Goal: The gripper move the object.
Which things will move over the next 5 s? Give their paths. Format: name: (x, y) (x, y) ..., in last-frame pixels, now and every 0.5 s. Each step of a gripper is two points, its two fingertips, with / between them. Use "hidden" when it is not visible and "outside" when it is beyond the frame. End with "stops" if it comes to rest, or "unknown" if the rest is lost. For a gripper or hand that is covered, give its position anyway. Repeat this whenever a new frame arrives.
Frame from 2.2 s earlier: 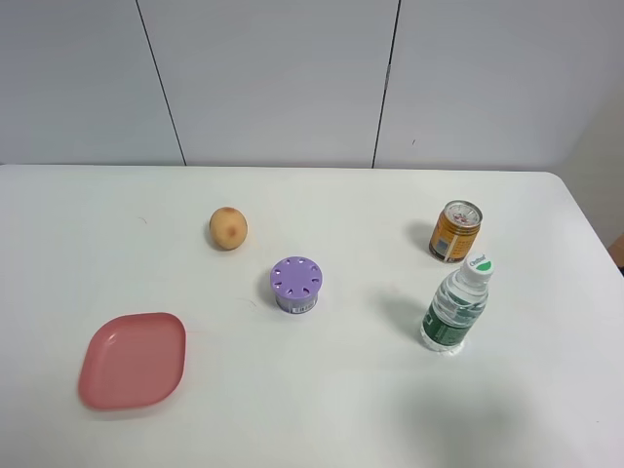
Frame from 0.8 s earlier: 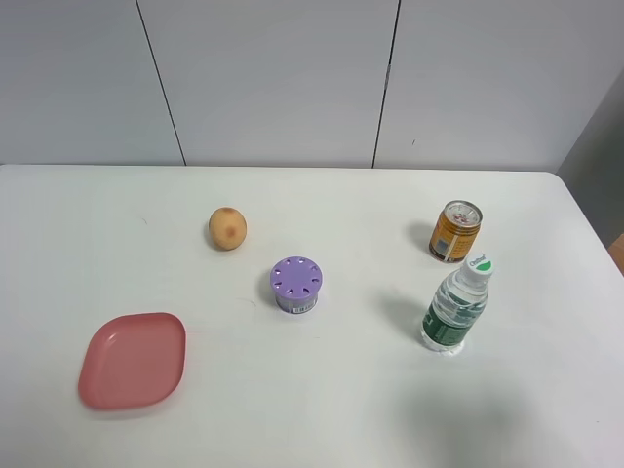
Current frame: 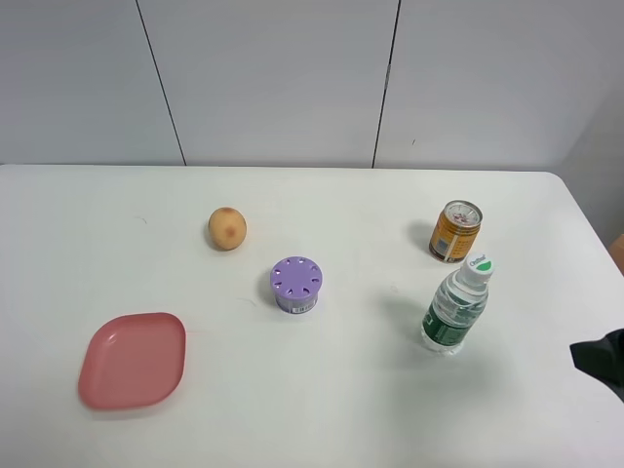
clear water bottle with green label: (456, 307) (456, 307) (456, 307) (456, 307) (456, 307) (456, 307) (456, 307) (455, 306) (459, 288) (468, 219) (426, 152)
black robot gripper: (571, 347)/(612, 341) (534, 341)/(575, 330) (498, 328)/(540, 320) (479, 325)/(521, 320) (469, 329)/(513, 325) (443, 332)/(489, 330) (425, 333)/(471, 329) (434, 324)/(468, 325) (436, 309)/(470, 308) (444, 245)/(478, 242) (403, 181)/(439, 179)

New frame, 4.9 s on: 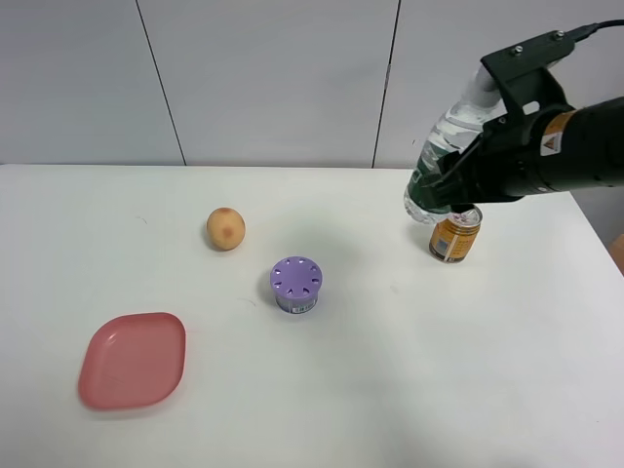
clear water bottle with green label: (451, 150) (346, 159) (248, 161) (185, 210) (182, 242) (183, 245) stops
black robot gripper: (427, 182)/(463, 178) (327, 178)/(362, 179) (232, 185)/(267, 178) (176, 239)/(209, 230) (173, 269)/(206, 260) (168, 271)/(208, 260) (159, 270)/(214, 255) (154, 256)/(202, 243) (202, 257)/(240, 234) (351, 243)/(390, 227) (449, 248)/(490, 237)

